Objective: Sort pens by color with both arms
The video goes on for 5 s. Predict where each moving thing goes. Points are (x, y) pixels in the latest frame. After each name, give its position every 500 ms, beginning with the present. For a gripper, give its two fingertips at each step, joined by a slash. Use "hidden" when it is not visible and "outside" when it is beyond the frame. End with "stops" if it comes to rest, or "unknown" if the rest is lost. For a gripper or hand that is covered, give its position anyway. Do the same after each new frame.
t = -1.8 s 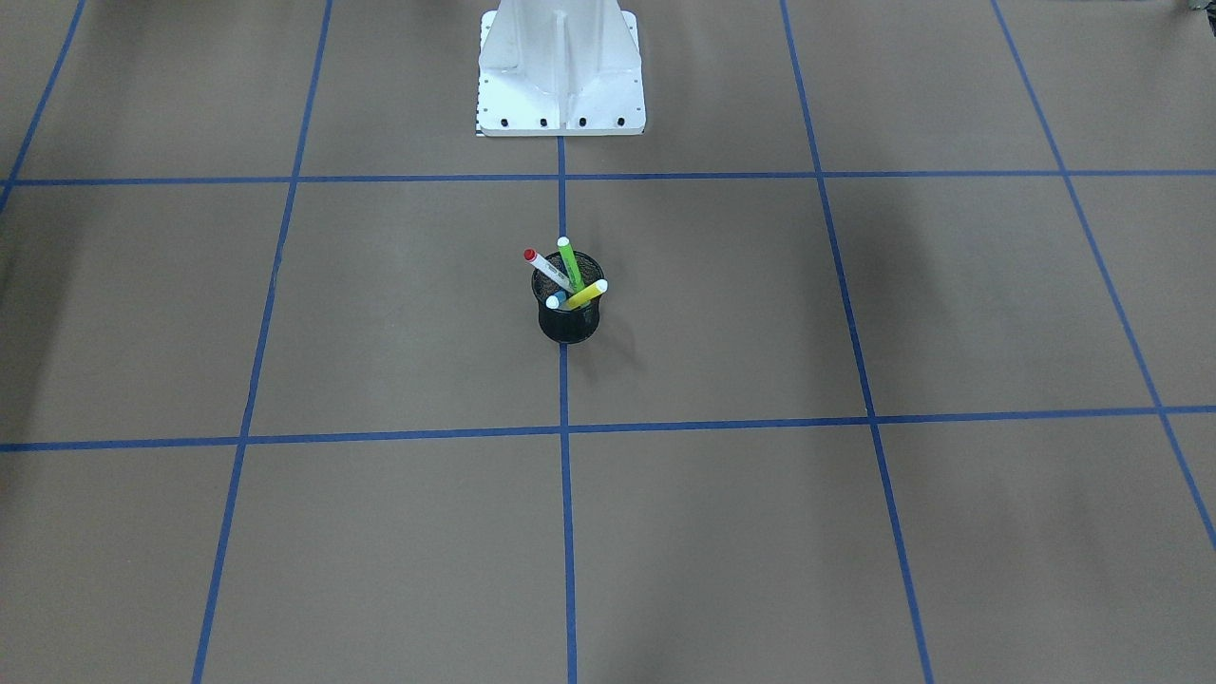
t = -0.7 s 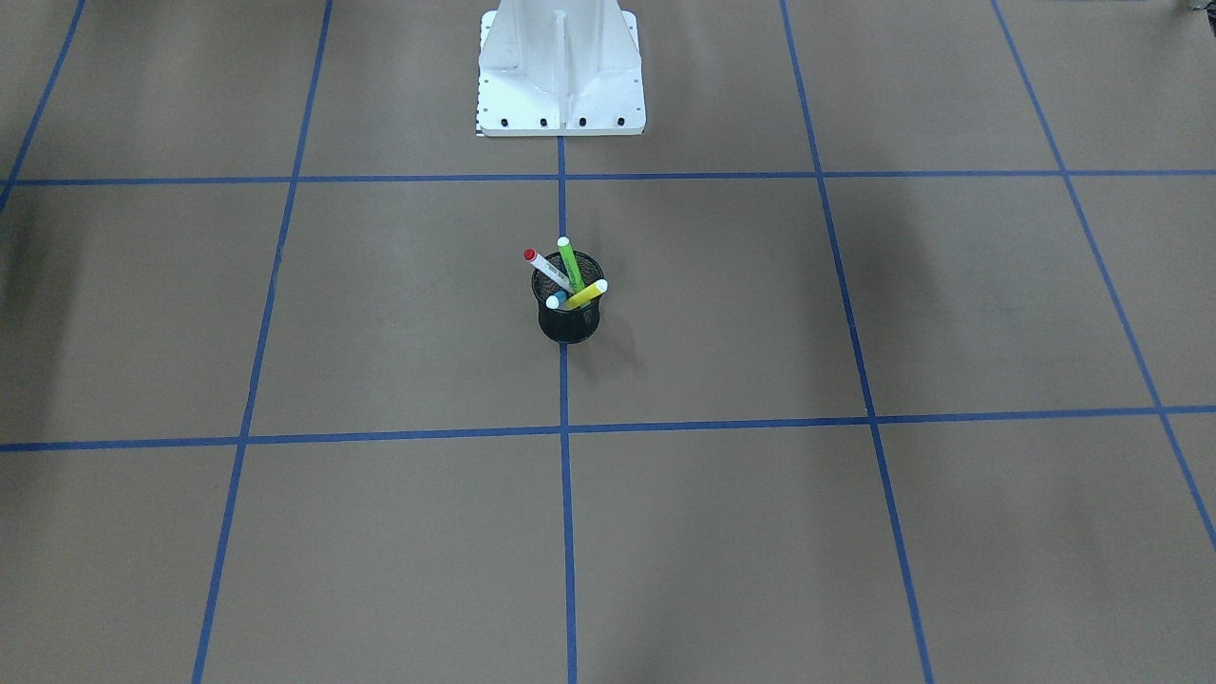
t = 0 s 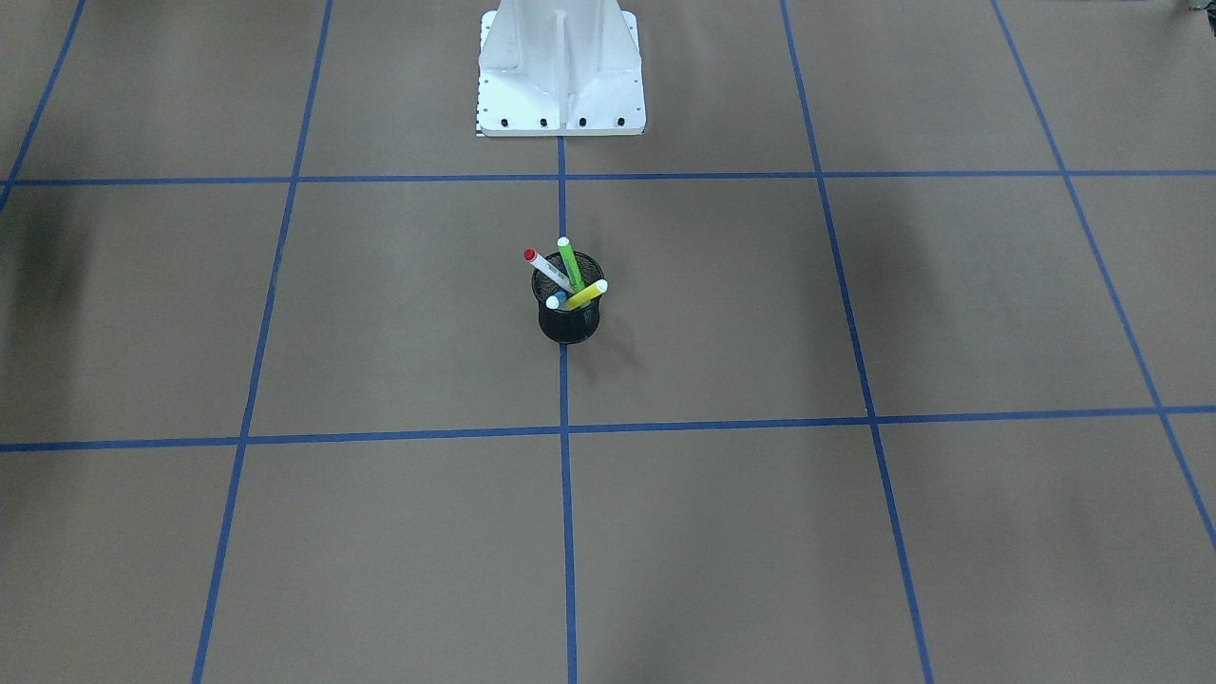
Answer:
robot's right gripper: outside (2, 338)/outside (189, 349)/(103, 363) (343, 339)/(263, 347) (440, 318)/(365, 322) (519, 305)/(445, 305) (569, 296)/(499, 294) (595, 306)/(529, 303) (590, 311)/(534, 308) (580, 314)/(541, 312) (572, 316)/(543, 314)

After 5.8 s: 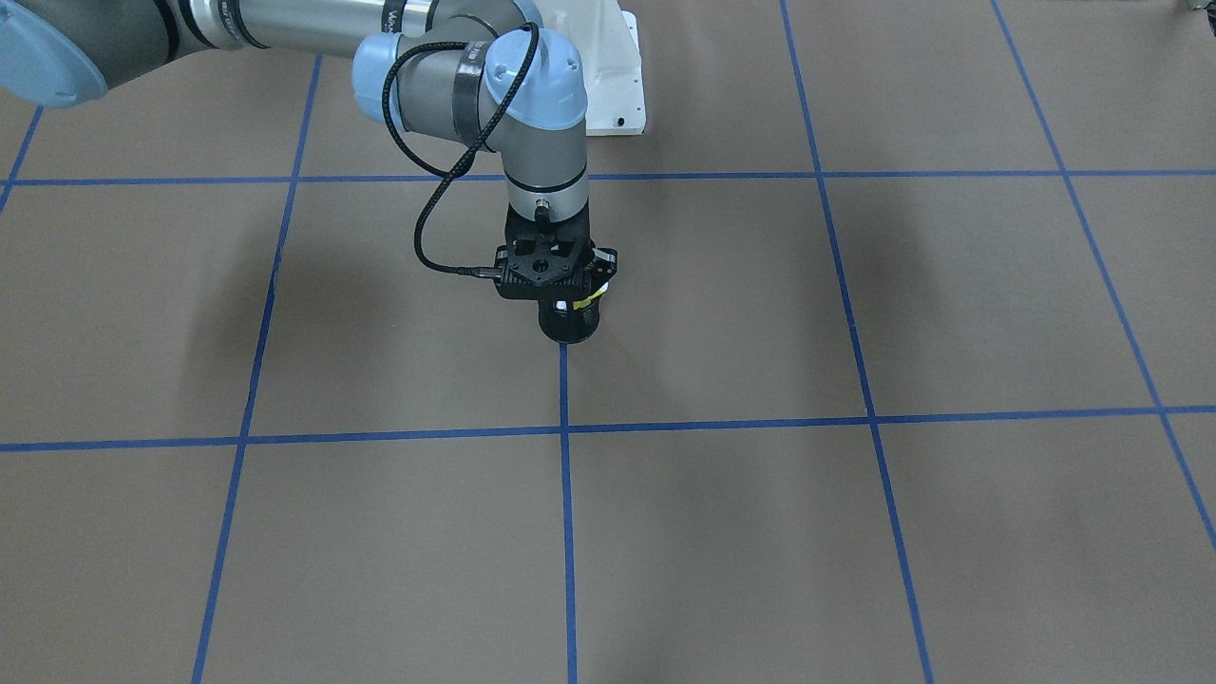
blue marker: (566, 304) (555, 296) (521, 301) hidden hidden hidden hidden (507, 363) stops
robot's left gripper: outside outside outside outside outside outside outside outside outside (1202, 351)/(1117, 361) (1040, 320)/(958, 344)
robot's right gripper: (565, 312)/(551, 312) (557, 302)/(542, 301) (520, 302)/(504, 301) (493, 342)/(477, 342) (488, 367)/(474, 366) (491, 370)/(477, 369) (493, 371)/(476, 370) (516, 373)/(455, 369) (436, 389)/(360, 388) (264, 393)/(180, 399) (104, 361)/(9, 376)

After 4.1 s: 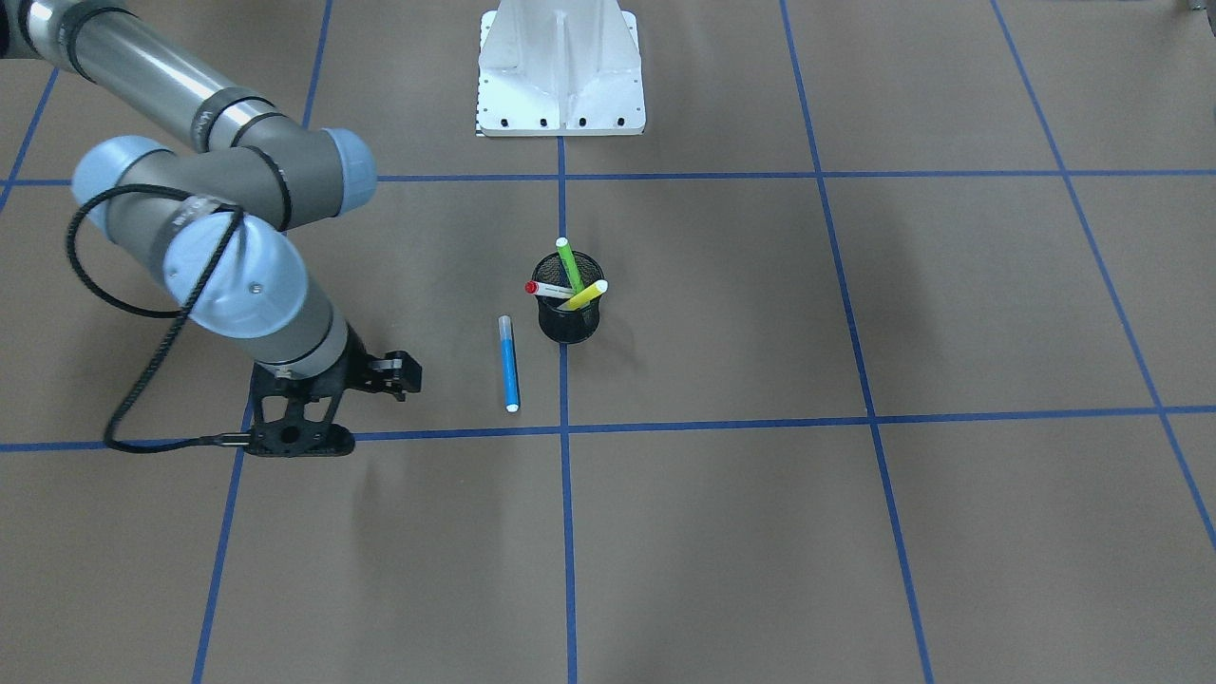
robot's left gripper: outside (1158, 342)/(1072, 356) (994, 314)/(914, 341) (811, 280)/(738, 317) (665, 275)/(599, 314) (590, 282)/(528, 321) (569, 286)/(515, 319) (570, 288)/(522, 314) (561, 284)/(516, 308) (558, 287)/(522, 305) (553, 289)/(528, 301)
robot's right gripper: (391, 393)/(313, 393) (217, 386)/(130, 395) (66, 352)/outside outside outside outside outside outside stops

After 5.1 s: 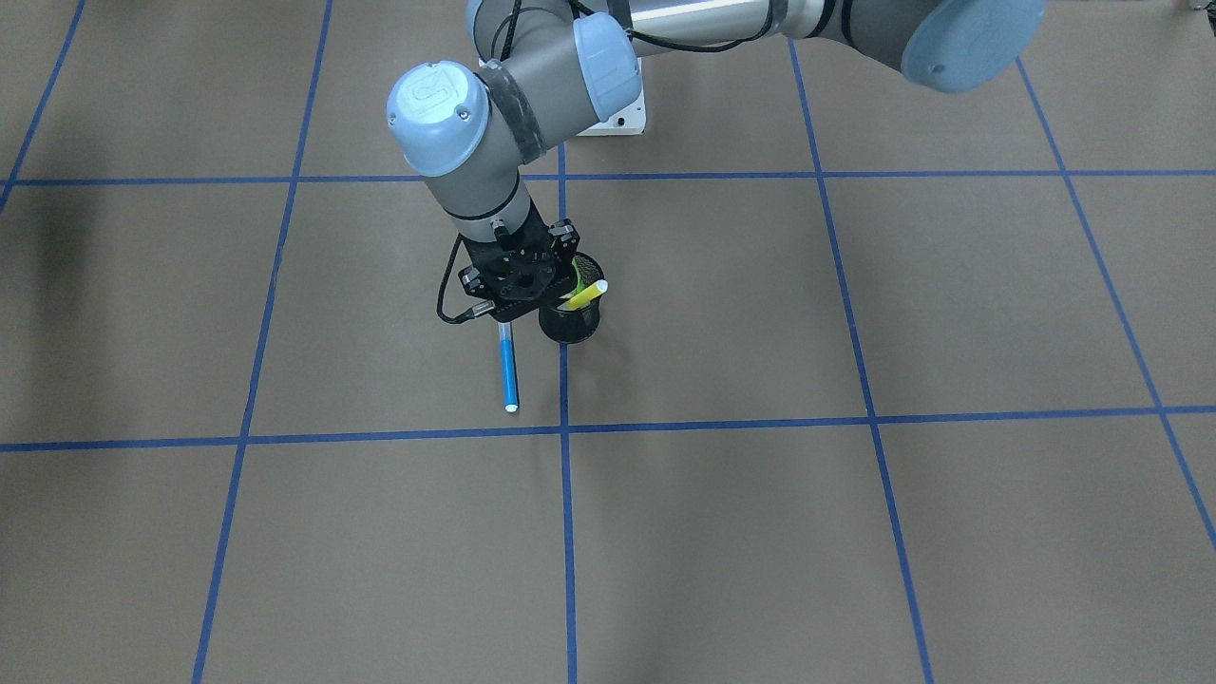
white marker with red cap: hidden hidden (557, 282) (560, 272) (563, 262) (565, 266) (531, 312) (535, 370) (540, 393) (546, 408) (550, 418)
green marker: (576, 277) (574, 280) (572, 284) (580, 290) (586, 297) (580, 304) hidden hidden hidden hidden hidden
robot's left gripper: (553, 289)/(529, 301) (549, 288)/(534, 295) (553, 279)/(539, 285) (563, 258)/(549, 263) (570, 260)/(554, 266) (565, 265)/(548, 272) (538, 312)/(521, 319) (551, 395)/(534, 401) (572, 453)/(556, 459) (556, 398)/(540, 402) (559, 372)/(545, 375)

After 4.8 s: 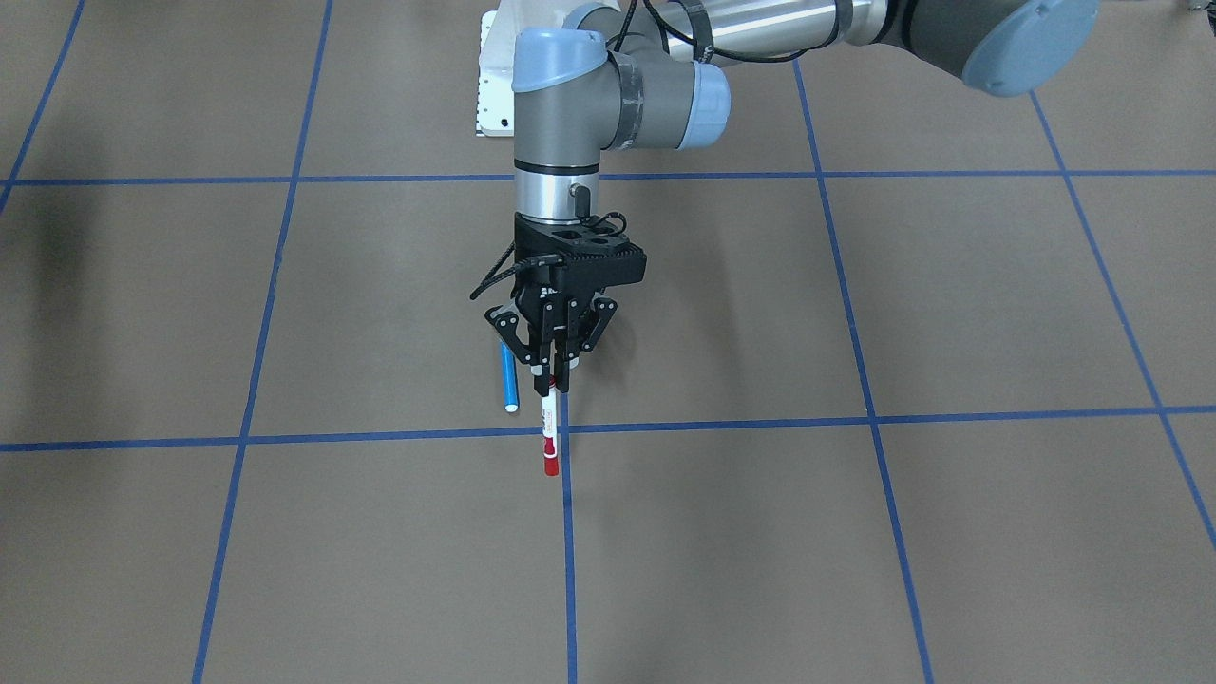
robot's left gripper: (562, 378)/(547, 381) (561, 375)/(547, 378) (560, 389)/(546, 392) (566, 391)/(543, 396) (582, 365)/(515, 374) (667, 290)/(587, 294) (805, 259)/(724, 264) (976, 246)/(883, 251) (1151, 262)/(1047, 260) outside/(1181, 277) outside
robot's right gripper: outside outside outside outside outside outside outside (104, 348)/(8, 362) (252, 339)/(166, 346) (378, 319)/(299, 321) (457, 296)/(382, 295)

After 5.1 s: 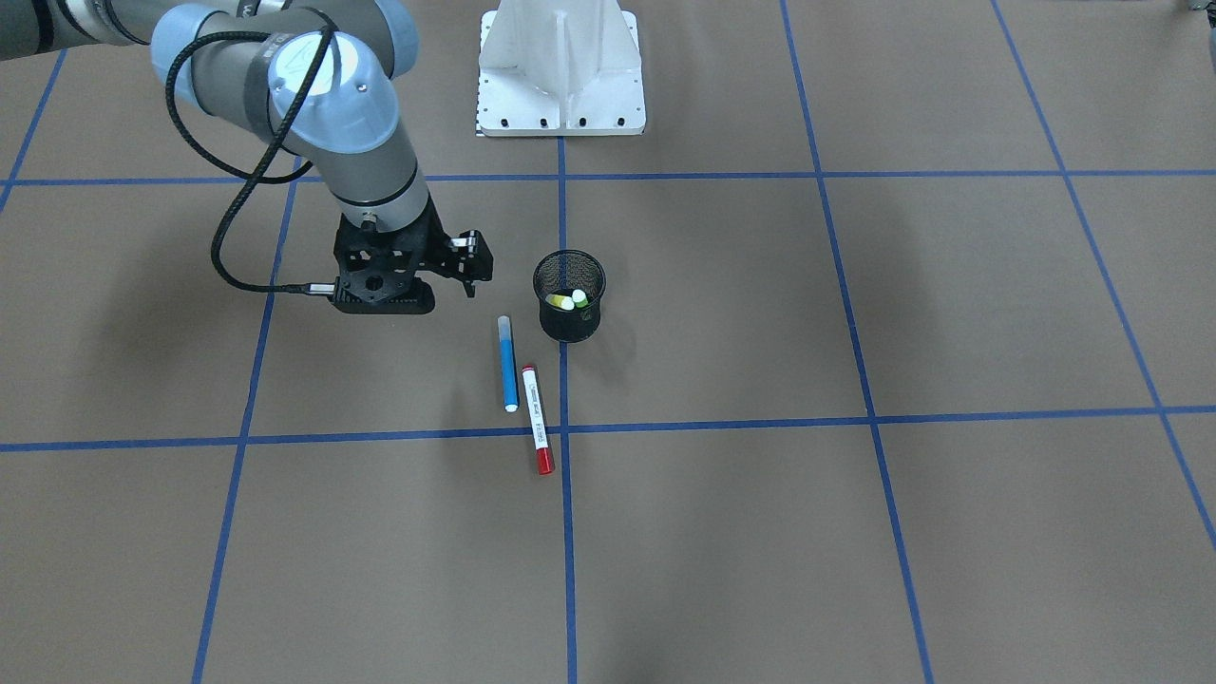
robot's right gripper: (472, 291)/(397, 290) (516, 273)/(444, 270) (556, 277)/(485, 273) (564, 285)/(493, 280) (561, 293)/(491, 288) (569, 296)/(499, 291) (583, 293)/(511, 288) (595, 291)/(524, 286) (615, 304)/(545, 299) (608, 309)/(540, 304) (600, 313)/(543, 309)

